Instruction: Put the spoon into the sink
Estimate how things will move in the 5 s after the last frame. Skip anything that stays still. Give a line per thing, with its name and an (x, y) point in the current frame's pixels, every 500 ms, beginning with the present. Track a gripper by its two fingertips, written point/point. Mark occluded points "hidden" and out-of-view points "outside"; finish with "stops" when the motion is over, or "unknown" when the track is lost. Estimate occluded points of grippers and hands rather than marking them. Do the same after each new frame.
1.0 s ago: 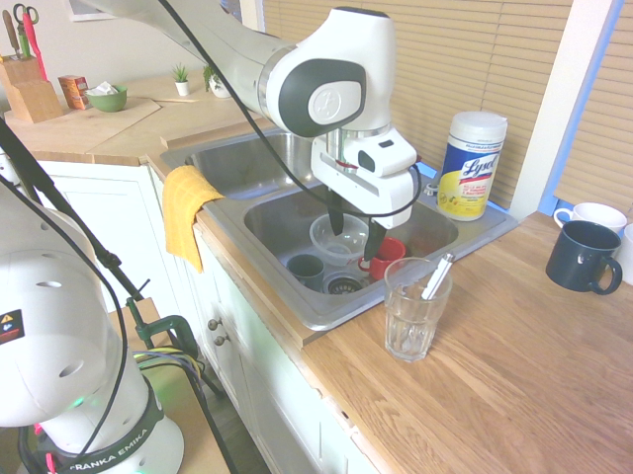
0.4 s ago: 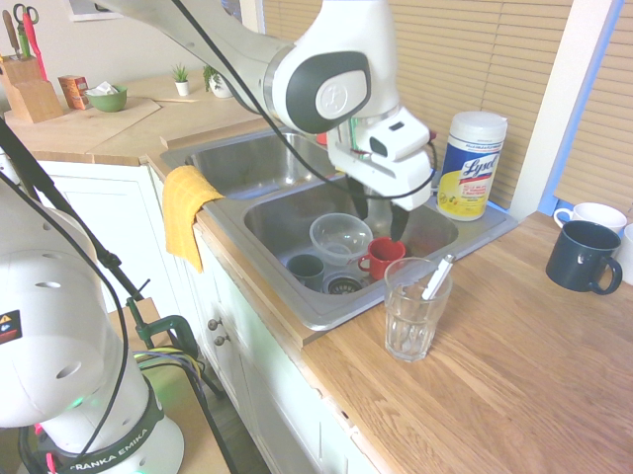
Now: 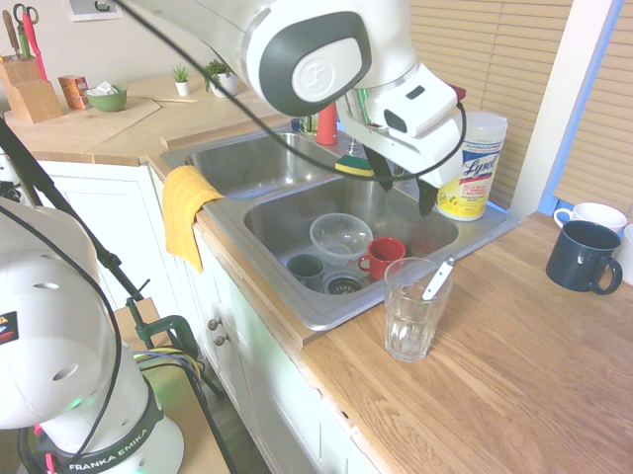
white-handled spoon: (425, 302) (425, 302) (425, 302) (425, 302) (425, 302) (425, 302) (423, 298) (433, 271) (446, 241) (393, 140) (374, 175)
gripper: (424, 208)/(390, 184) (454, 222)/(410, 192) (464, 231)/(420, 198) (469, 262)/(425, 226) (474, 271)/(429, 235) (464, 267)/(434, 244) (453, 264)/(439, 253) (452, 251)/(451, 250) (473, 196)/(472, 195) (419, 88)/(418, 88) (379, 129)/(379, 129)

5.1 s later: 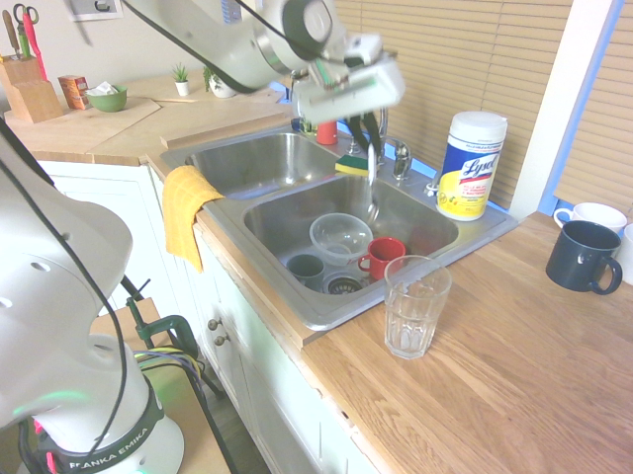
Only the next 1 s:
white-handled spoon: (372, 182) (362, 228) (351, 274)
gripper: (379, 139)/(378, 140) (358, 228)/(358, 228) (364, 249)/(363, 249)

